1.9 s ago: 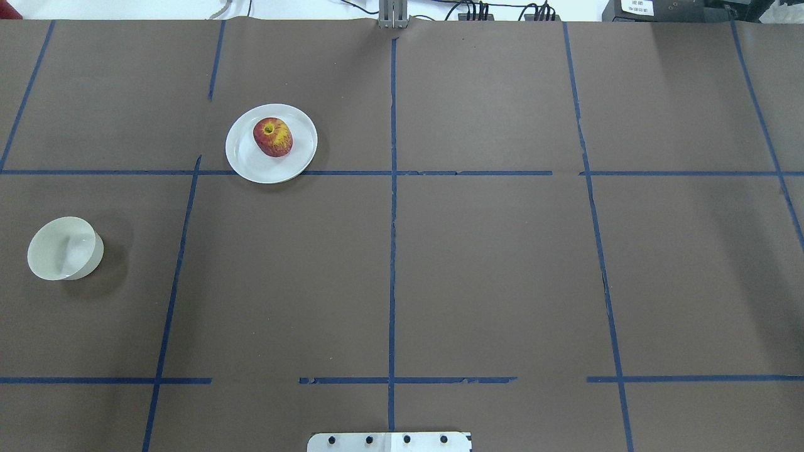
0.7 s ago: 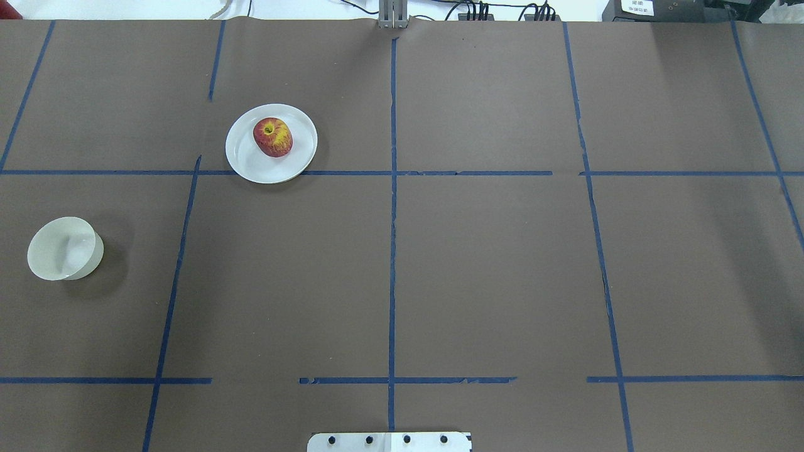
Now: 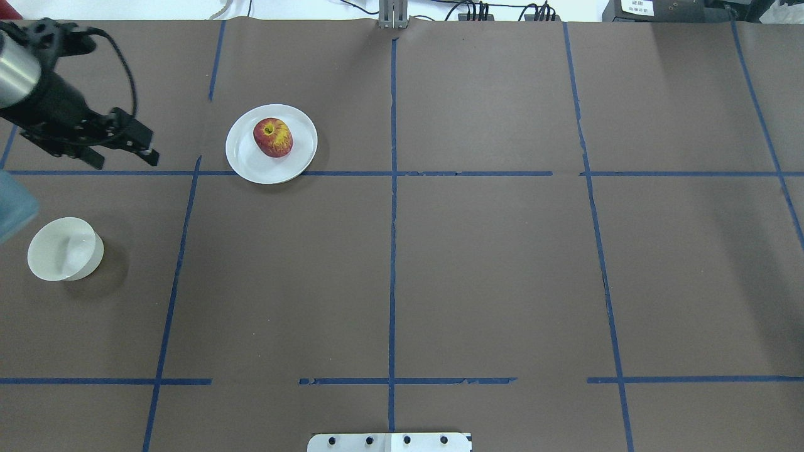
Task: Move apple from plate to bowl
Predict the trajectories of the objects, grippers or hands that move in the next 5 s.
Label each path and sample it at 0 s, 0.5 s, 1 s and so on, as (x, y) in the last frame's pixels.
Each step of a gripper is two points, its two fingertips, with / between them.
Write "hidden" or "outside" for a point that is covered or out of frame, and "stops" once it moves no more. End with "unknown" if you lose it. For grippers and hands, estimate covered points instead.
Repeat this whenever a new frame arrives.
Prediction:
red and yellow apple: (273, 137) (273, 137) (273, 137) (273, 137) (273, 137) (273, 137) (271, 135) (256, 128) (140, 197) (56, 247) (37, 257)
robot's left gripper: (103, 163)/(152, 159) (206, 154)/(252, 147) (224, 138)/(267, 132) (247, 131)/(288, 124) (253, 140)/(294, 133) (253, 139)/(293, 134) (260, 138)/(290, 134) (224, 138)/(255, 134) (131, 189)/(166, 191) (40, 248)/(75, 254) (34, 251)/(68, 257)

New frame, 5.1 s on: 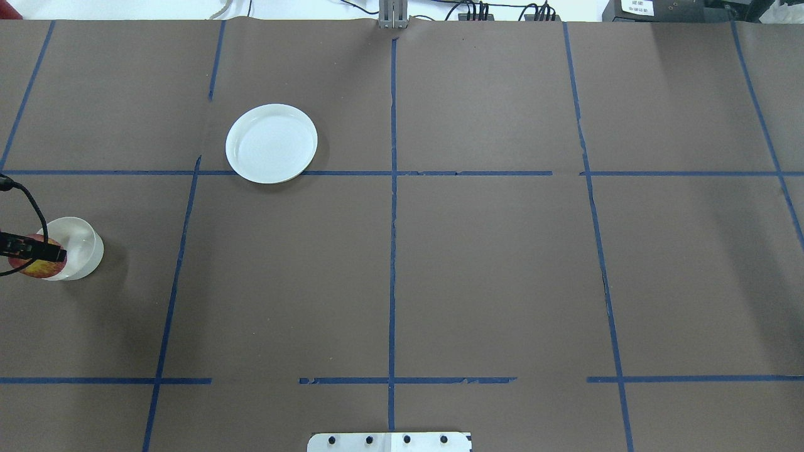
red and yellow apple: (38, 257) (52, 249) (64, 247) stops
robot's left gripper: (36, 250)/(70, 256) (47, 245)/(80, 251) (46, 240)/(87, 246) (40, 236)/(84, 243) outside/(13, 212) outside outside stops

